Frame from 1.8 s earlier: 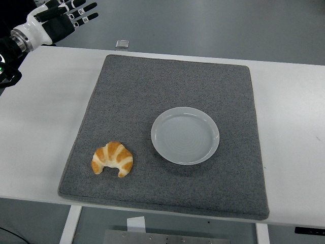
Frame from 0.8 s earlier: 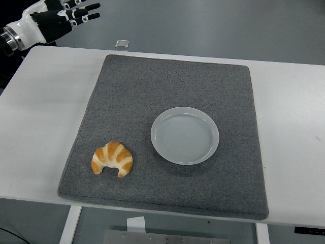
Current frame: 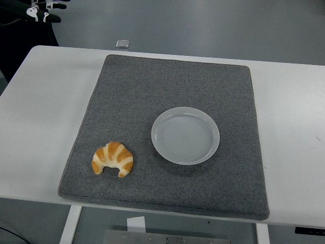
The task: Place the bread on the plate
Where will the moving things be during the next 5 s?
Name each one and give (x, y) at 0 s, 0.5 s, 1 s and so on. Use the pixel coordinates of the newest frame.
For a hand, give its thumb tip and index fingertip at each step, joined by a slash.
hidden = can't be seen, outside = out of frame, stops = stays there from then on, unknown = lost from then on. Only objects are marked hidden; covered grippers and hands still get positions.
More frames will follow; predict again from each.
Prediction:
golden croissant: (113, 158) (113, 158) (113, 158) (113, 158) (113, 158) (113, 158) (112, 158) (111, 160) (107, 146) (107, 105) (125, 64)
black and white robot hand: (60, 20)/(70, 0) (75, 49)/(96, 1) (87, 99)/(115, 57) (101, 136)/(126, 96) (107, 157)/(134, 120) (114, 170)/(138, 141) (116, 170)/(135, 151) (114, 170)/(132, 157) (110, 155)/(129, 144) (110, 115)/(130, 104) (128, 76)/(149, 63)

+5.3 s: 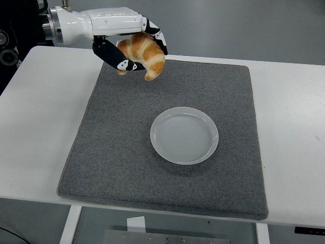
golden croissant: (142, 54) (178, 71) (178, 101) (182, 126) (179, 134) (179, 135) (179, 131) stops
black and white robot hand: (145, 67)/(167, 54) (180, 83)/(204, 72) (180, 109)/(200, 102) (183, 132)/(201, 126) (180, 139)/(198, 134) (181, 141)/(199, 134) (181, 143)/(212, 115) (180, 104)/(206, 61) (155, 48)/(165, 4) (119, 22)/(121, 0) (100, 14)/(96, 0)

